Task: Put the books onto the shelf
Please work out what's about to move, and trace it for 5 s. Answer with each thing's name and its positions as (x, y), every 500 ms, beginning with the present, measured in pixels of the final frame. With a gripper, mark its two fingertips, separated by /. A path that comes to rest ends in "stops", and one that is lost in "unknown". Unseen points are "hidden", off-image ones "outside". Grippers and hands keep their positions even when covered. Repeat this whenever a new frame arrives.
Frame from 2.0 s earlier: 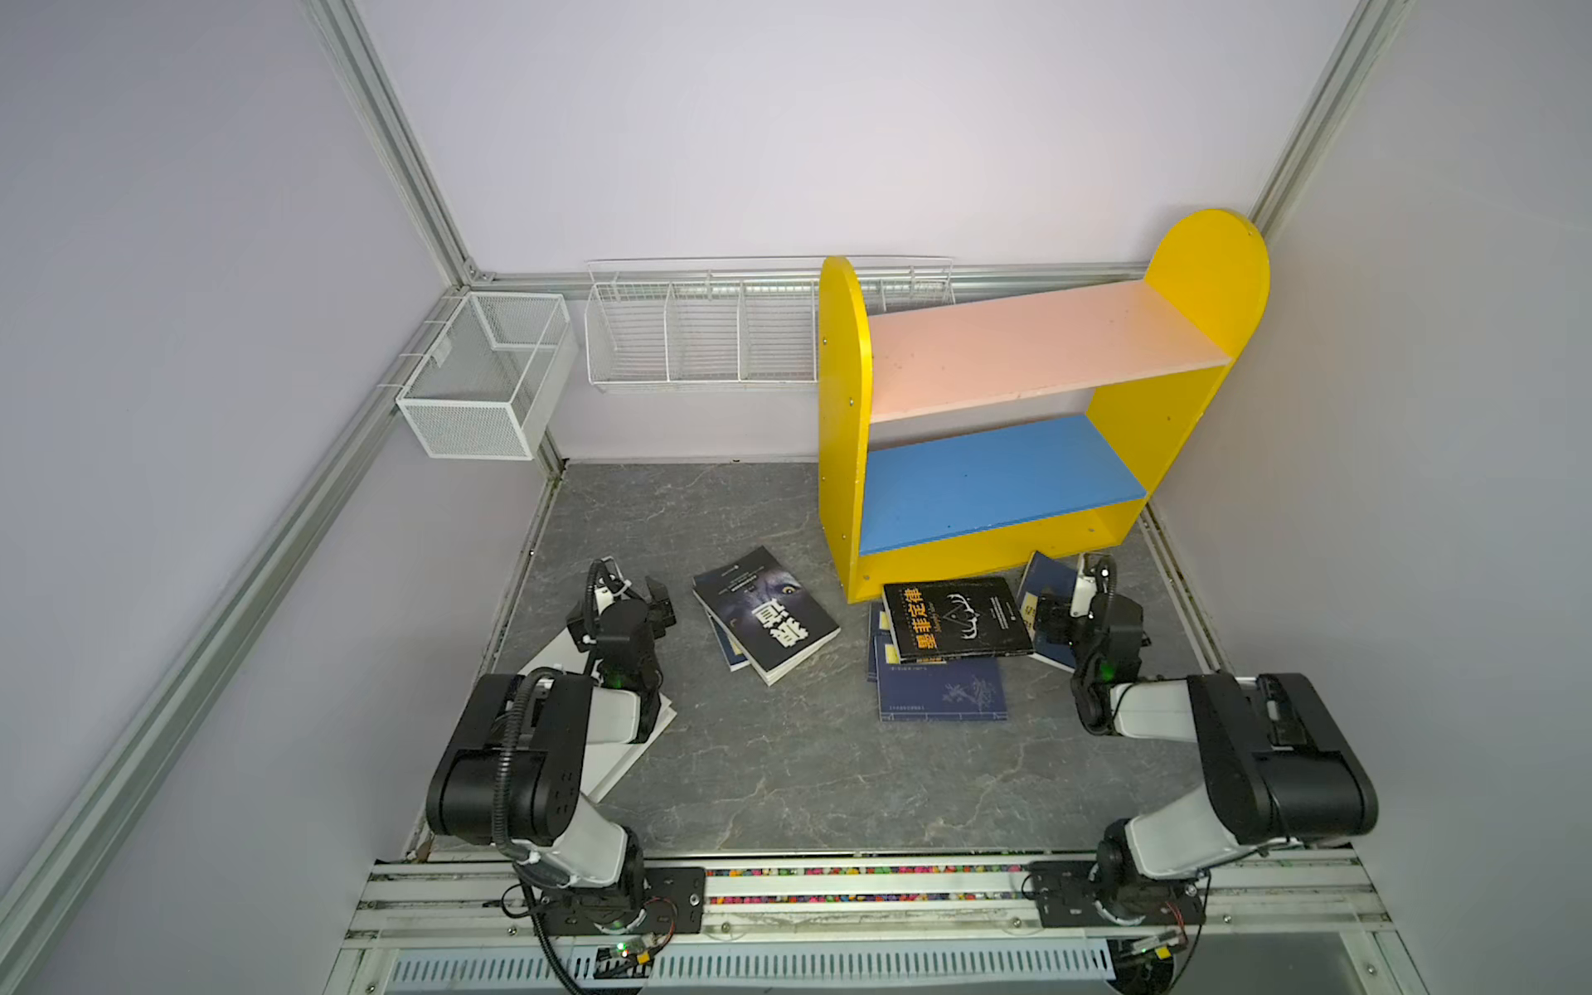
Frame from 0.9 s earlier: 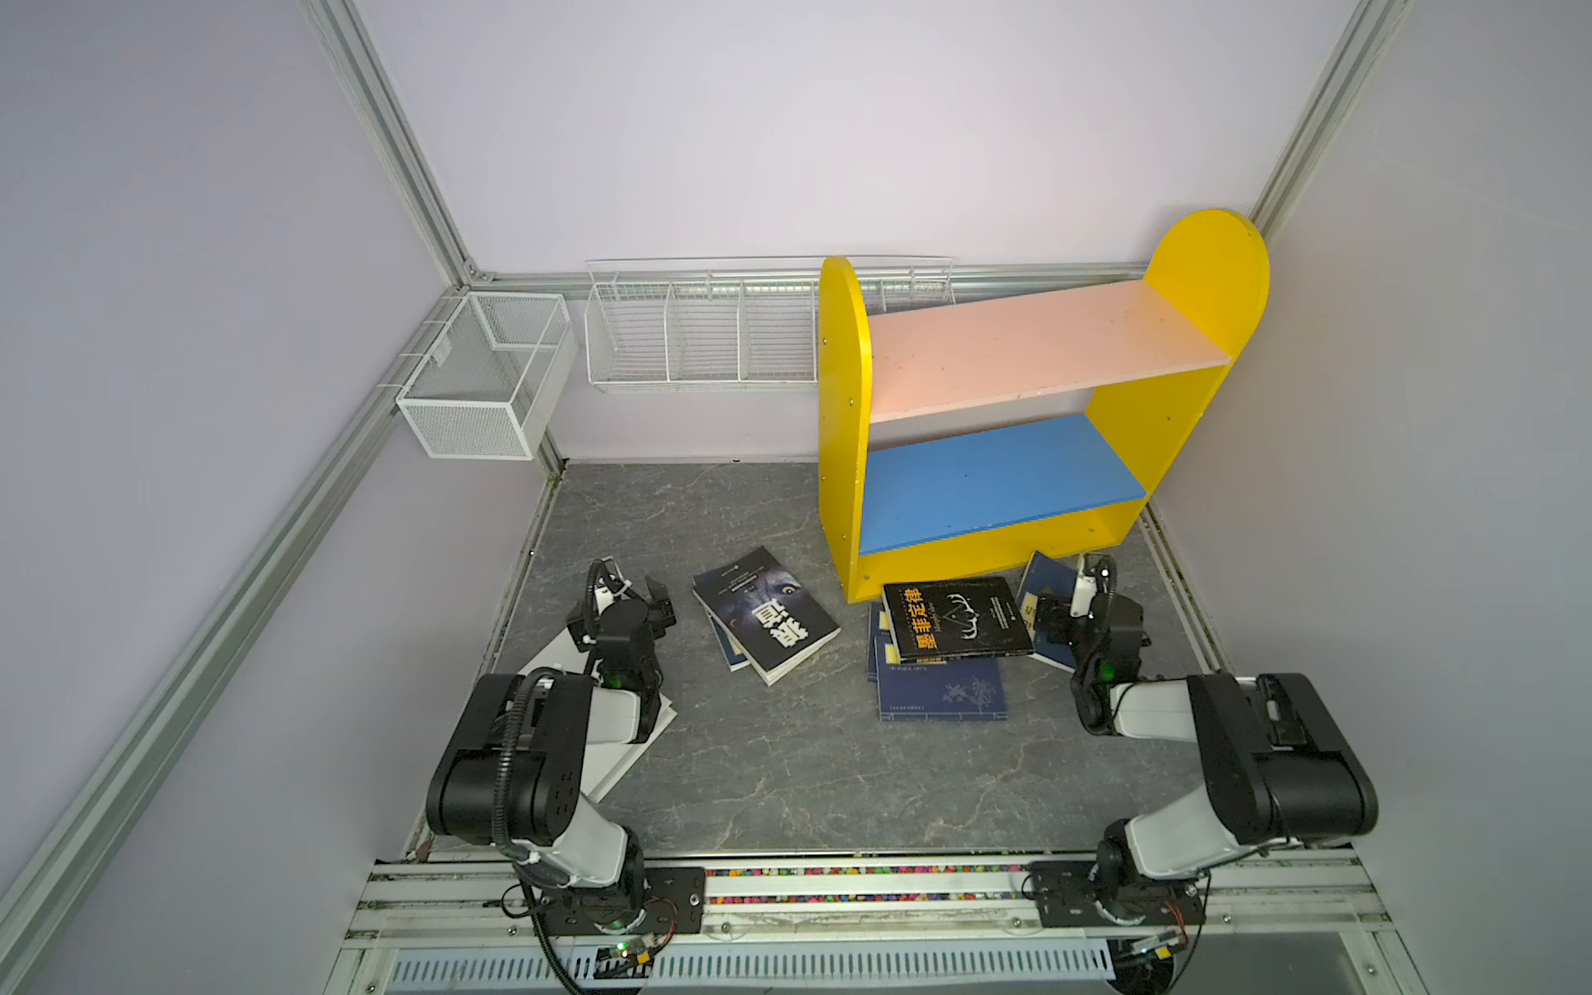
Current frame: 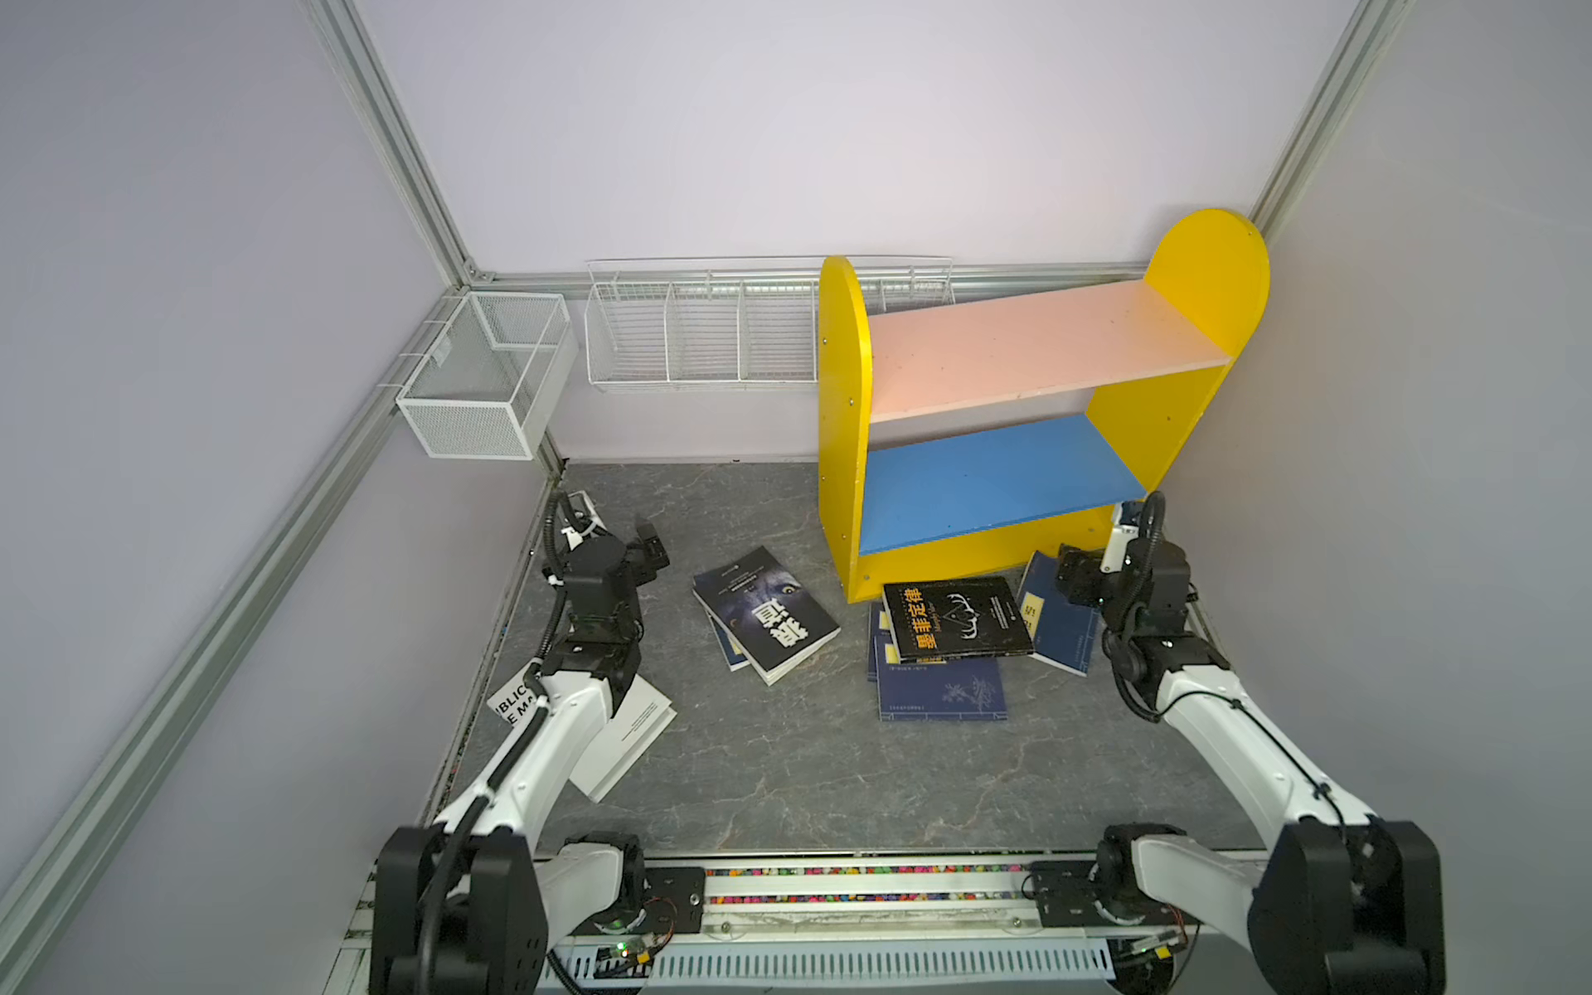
white book with black lettering: (582, 709) (582, 709) (582, 709) (582, 709) (582, 709) (583, 706) (591, 700) (606, 691) (660, 658) (726, 619) (749, 622)
robot's left gripper: (572, 545)/(639, 520) (730, 644)/(781, 616) (772, 660)/(820, 630) (558, 709)/(607, 646) (529, 771)/(565, 699) (553, 772)/(586, 703) (566, 757)/(602, 693) (574, 746)/(612, 685) (591, 687)/(628, 633) (659, 687)/(679, 640) (688, 701)/(715, 652)
robot's right gripper: (1061, 548)/(1118, 558) (947, 642)/(991, 647) (883, 648)/(927, 649) (784, 628)/(831, 615) (688, 679)/(734, 655) (653, 692)/(679, 681) (654, 693)/(664, 691) (674, 679)/(676, 678) (711, 602)/(713, 603) (787, 603)/(789, 604) (823, 623)/(824, 624)

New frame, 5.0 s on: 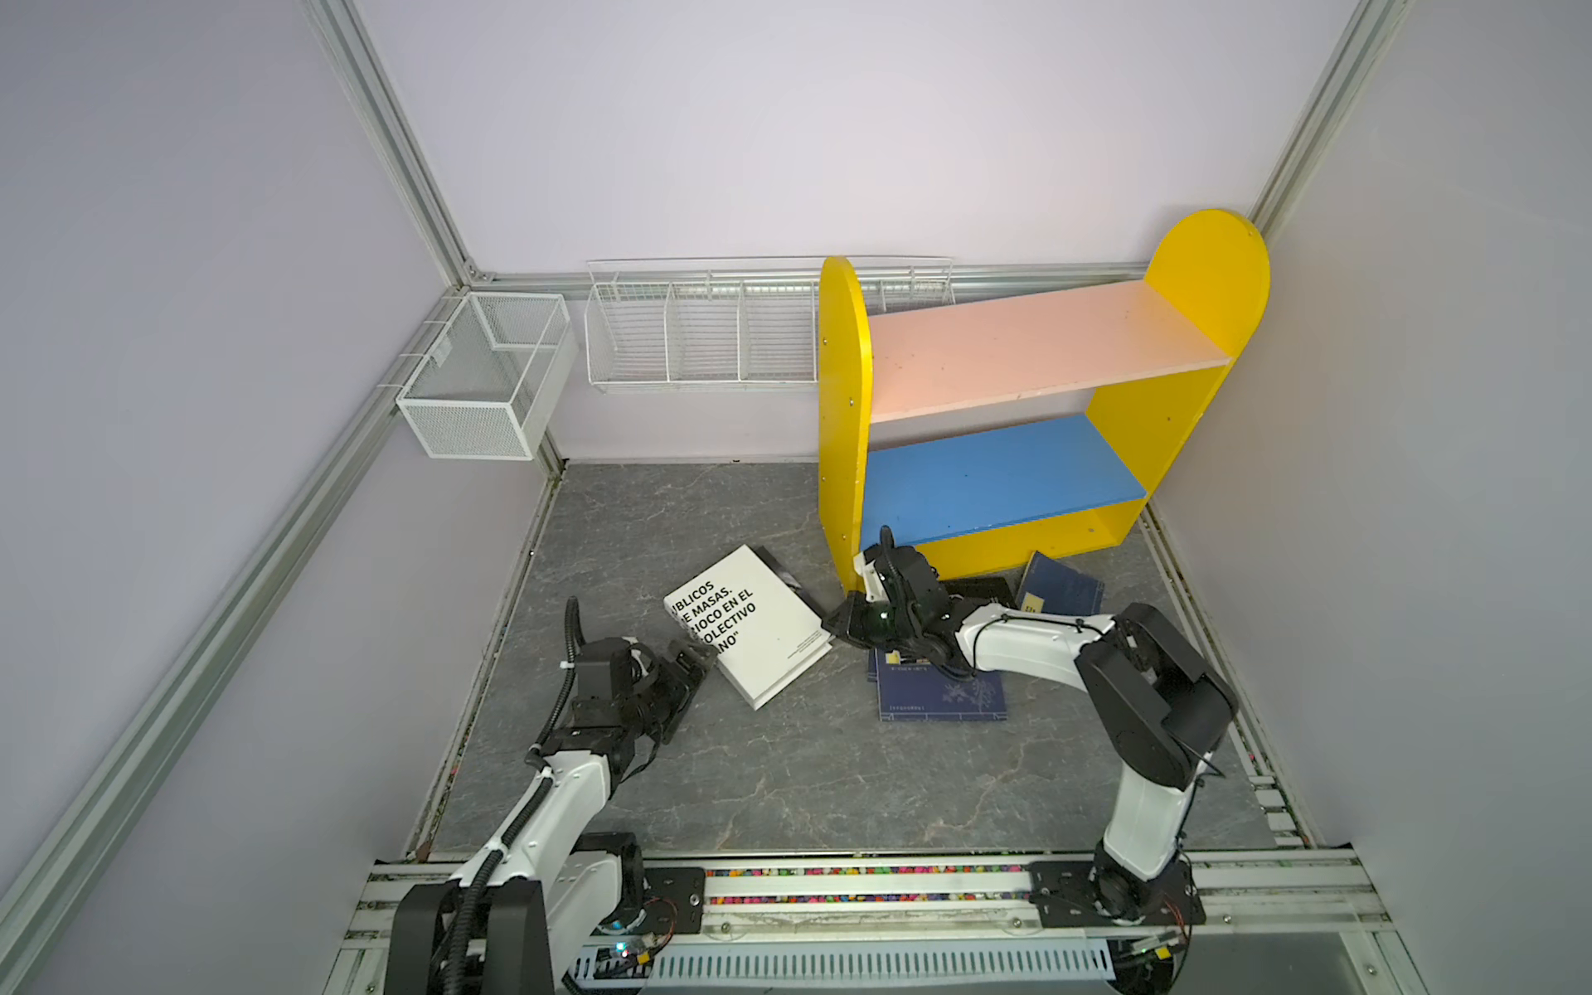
white book with black lettering: (749, 622) (754, 619) (751, 614) (751, 607) (732, 545) (701, 445) (776, 371) (977, 339) (1025, 322) (1036, 321) (1044, 333)
robot's left gripper: (688, 700)/(715, 652) (702, 680)/(727, 636) (715, 642)/(728, 615) (716, 626)/(726, 609) (715, 625)/(726, 609) (660, 534)/(672, 522) (761, 402)/(777, 400) (924, 370)/(946, 368) (958, 368)/(975, 367) (972, 365)/(986, 363) (985, 382)/(998, 379)
robot's right gripper: (823, 623)/(824, 624) (828, 623)/(830, 624) (823, 621)/(826, 623) (820, 621)/(824, 623) (825, 620)/(844, 635) (863, 546)/(885, 561) (937, 519)/(948, 513) (1032, 498)/(1057, 494) (1036, 462)/(1040, 470) (1034, 454)/(1030, 451) (1046, 431)/(1036, 431)

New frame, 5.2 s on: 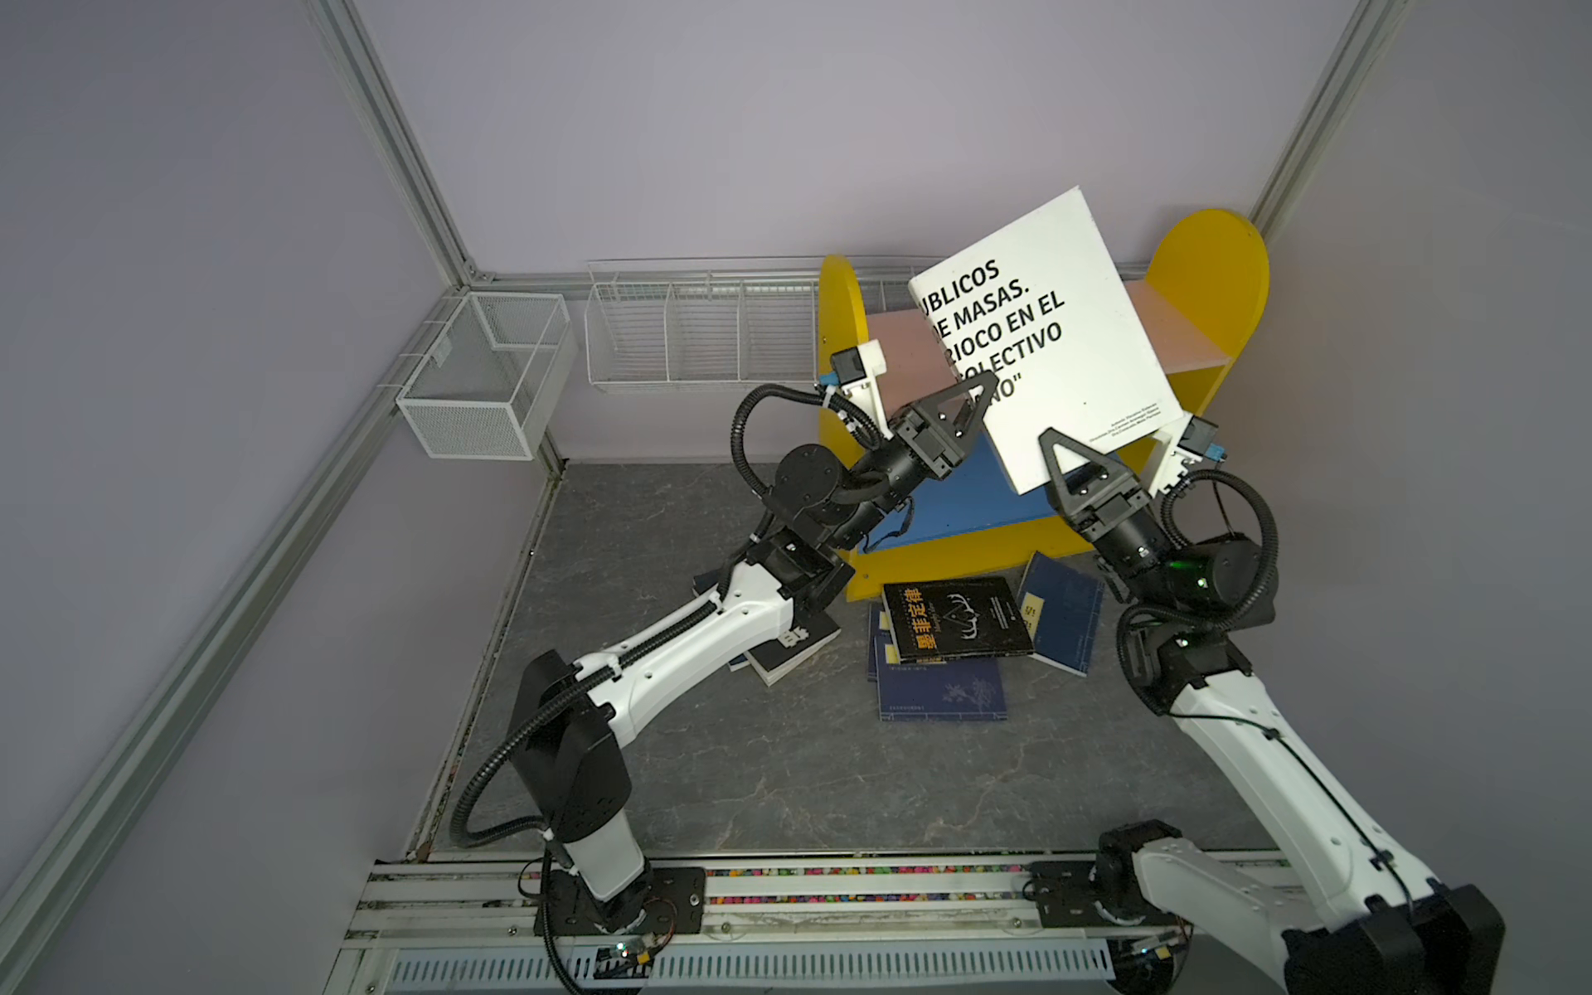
white book with black lettering: (1047, 338) (1030, 359) (1012, 380) (995, 414) (979, 457) (963, 500) (961, 511) (959, 522) (958, 532) (948, 516) (941, 514)
robot's left gripper: (983, 385)/(997, 381) (921, 370)/(943, 362) (910, 376)/(919, 373) (941, 482)/(954, 480) (930, 534)/(941, 527) (916, 526)/(930, 512) (912, 522)/(927, 506) (898, 513)/(910, 499) (897, 509)/(910, 495) (889, 524)/(902, 507) (904, 562)/(923, 539)
robot's right gripper: (1044, 431)/(1036, 431) (1032, 443)/(1023, 444) (1047, 436)/(1031, 438) (1065, 486)/(1061, 514) (1051, 552)/(1078, 586) (1021, 521)/(1052, 552) (1005, 490)/(1028, 515) (1028, 527)/(1054, 559) (995, 555)/(1014, 593) (998, 517)/(1016, 541) (981, 497)/(1003, 518)

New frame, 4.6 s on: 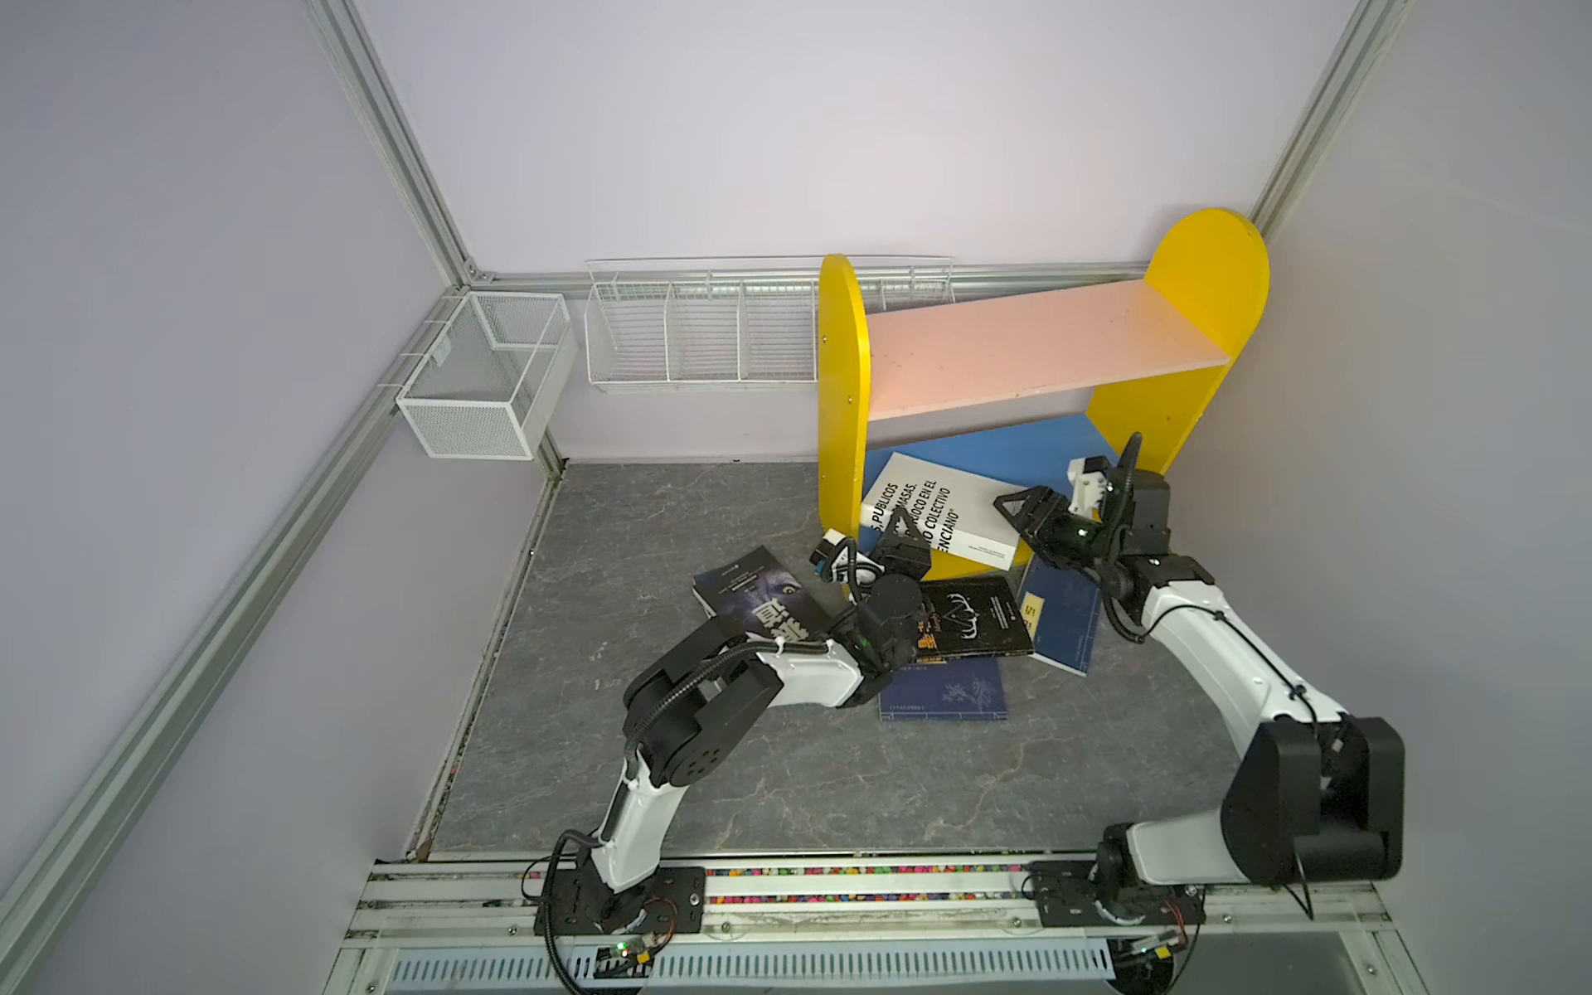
robot's left gripper: (893, 530)/(907, 511) (901, 570)/(928, 541) (864, 566)/(891, 537) (842, 572)/(895, 568) (830, 579)/(883, 577) (818, 567)/(869, 559) (814, 563)/(864, 553) (811, 565)/(860, 554) (777, 591)/(831, 577) (781, 643)/(832, 629) (882, 667)/(921, 655)
robot's right gripper: (996, 501)/(1016, 524) (982, 486)/(1003, 506) (966, 461)/(984, 477) (959, 457)/(979, 475) (958, 459)/(977, 476) (950, 446)/(967, 463) (948, 438)/(964, 456) (944, 434)/(965, 455) (969, 455)/(1001, 476) (998, 535)/(1040, 551) (1000, 616)/(1038, 639)

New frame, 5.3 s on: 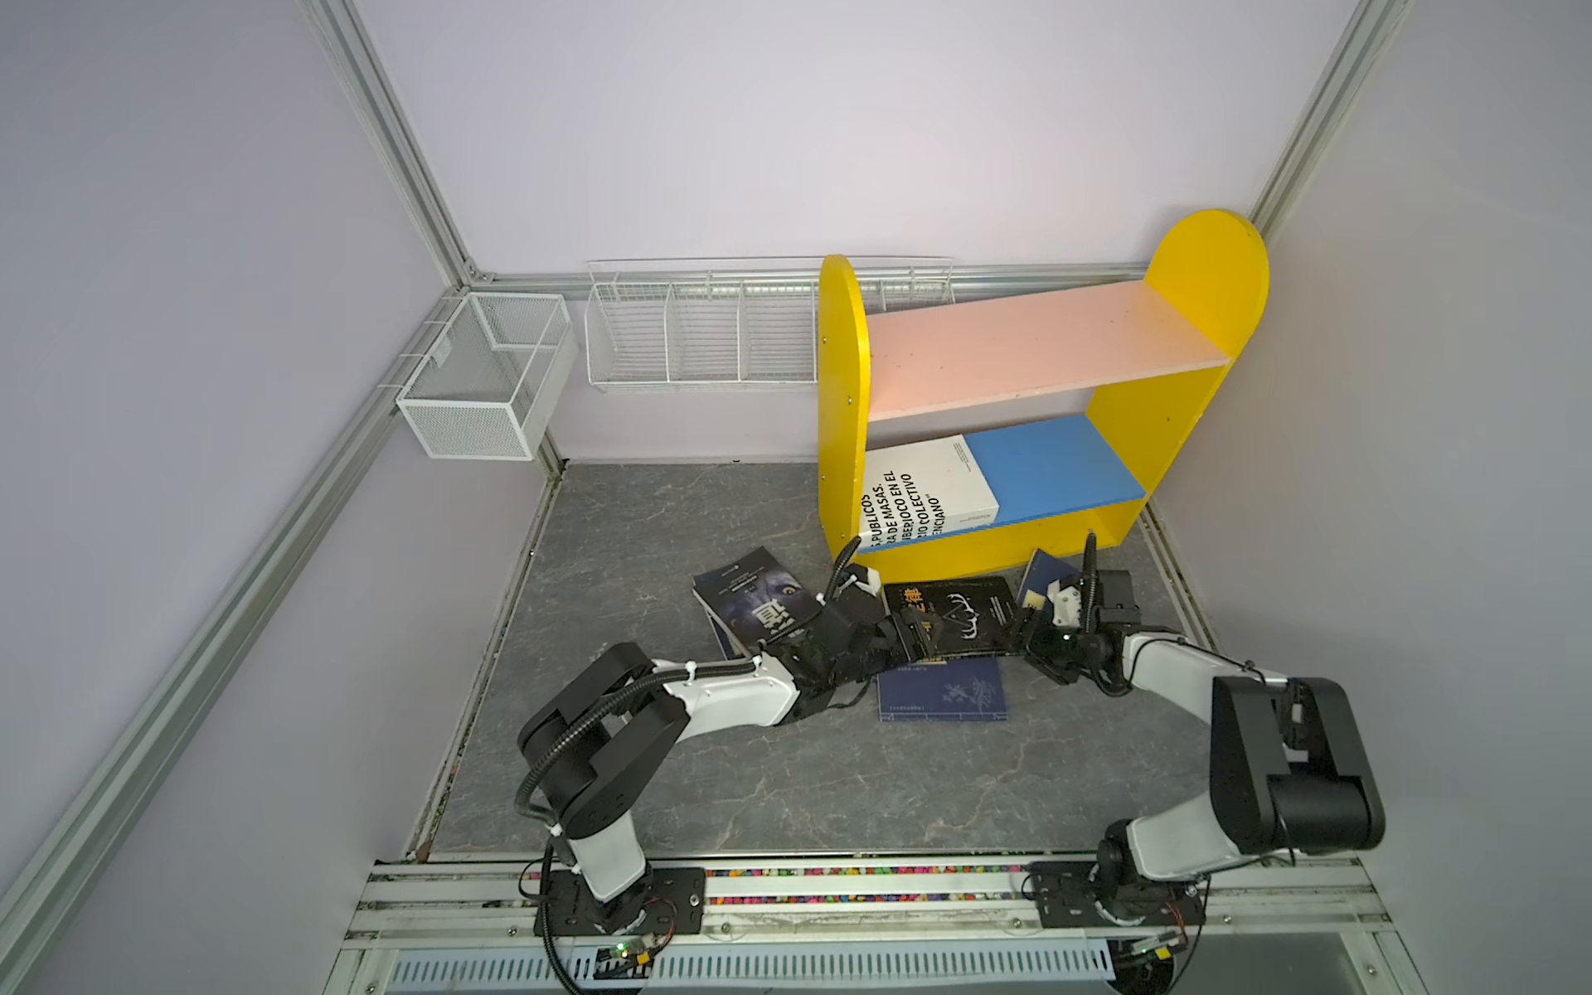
black book with orange title: (958, 619) (948, 617) (950, 609) (966, 601) (1005, 587) (1016, 557) (1011, 525) (1000, 512) (996, 519) (1001, 521) (1009, 513)
robot's left gripper: (901, 640)/(940, 626) (892, 656)/(930, 638) (898, 651)/(935, 632) (901, 650)/(937, 632) (917, 621)/(951, 603) (955, 619)/(979, 599) (972, 595)/(984, 581) (963, 566)/(966, 563) (953, 570)/(956, 567) (960, 572)/(963, 569) (939, 560)/(956, 554)
robot's right gripper: (995, 634)/(1025, 655) (998, 631)/(1012, 644) (997, 608)/(1008, 622) (999, 601)/(1003, 609) (1056, 586)/(1061, 592) (1073, 549)/(1078, 554) (1076, 528)/(1079, 532) (1061, 520)/(1066, 533) (1075, 513)/(1076, 526) (1063, 528)/(1063, 539) (1062, 521)/(1062, 526)

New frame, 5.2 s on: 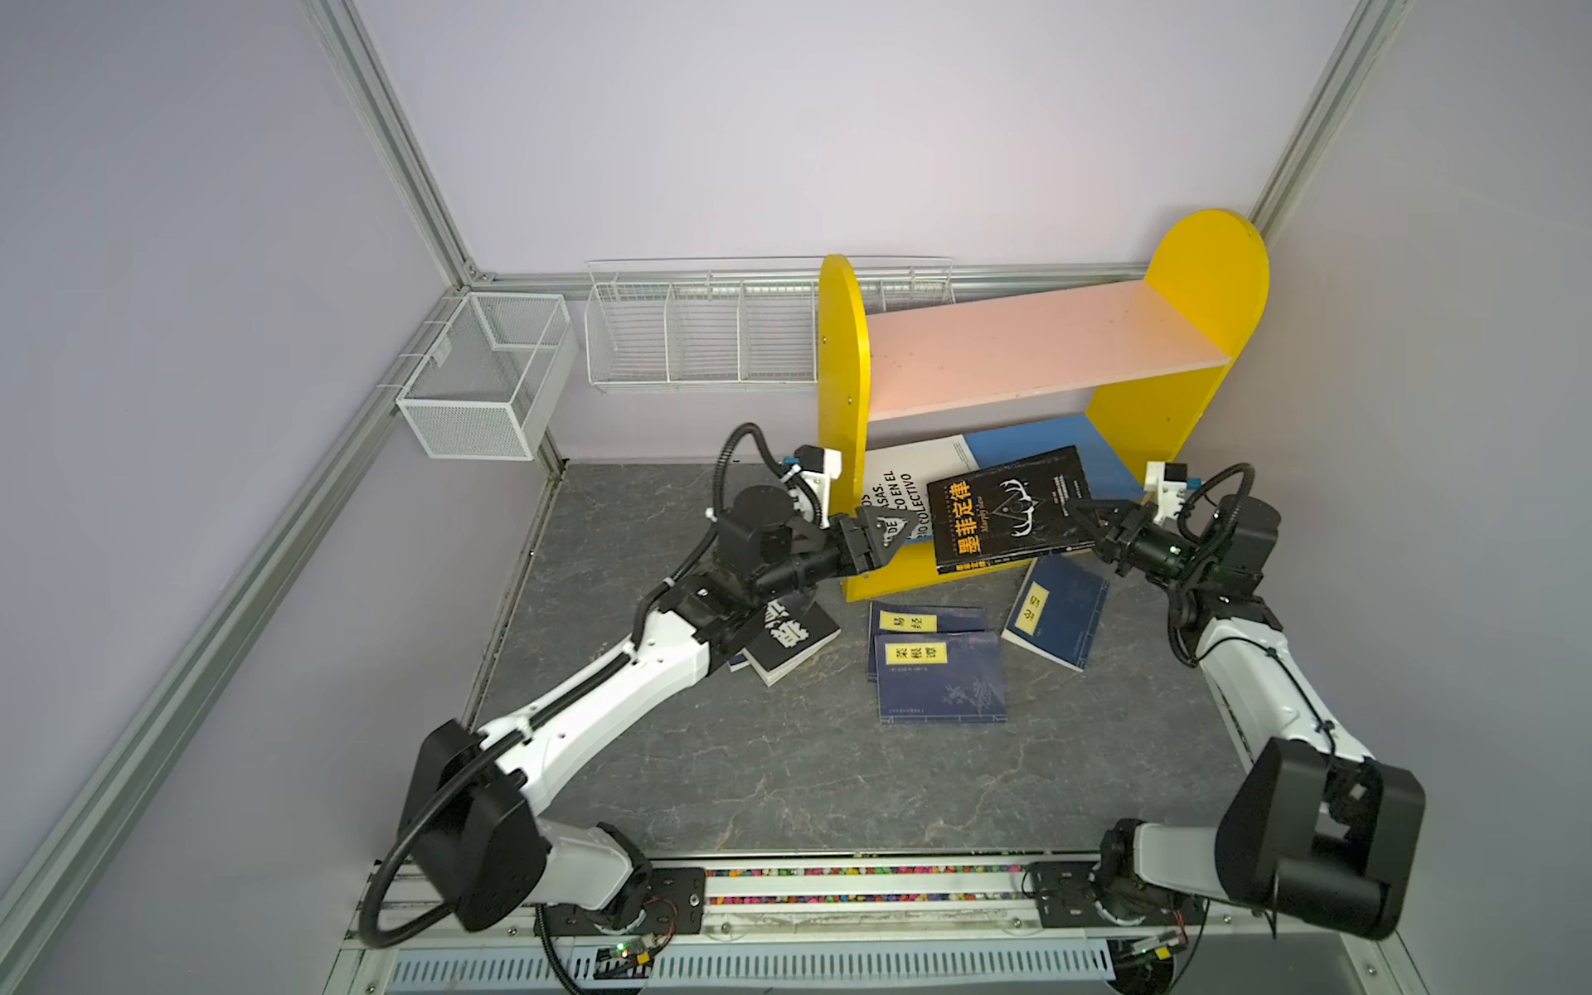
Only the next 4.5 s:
black book with orange title: (1012, 510) (983, 467) (945, 460) (928, 467) stops
robot's left gripper: (884, 525)/(915, 518) (788, 536)/(833, 522) (788, 549)/(837, 534) (788, 555)/(837, 539) (800, 542)/(853, 526) (826, 528)/(884, 514) stops
robot's right gripper: (1066, 501)/(1066, 506) (1041, 450)/(1041, 454) (981, 445)/(981, 449) (963, 455)/(963, 459) (960, 466)/(961, 470) (959, 469)/(961, 473) (955, 465)/(962, 473) (963, 469)/(979, 479) stops

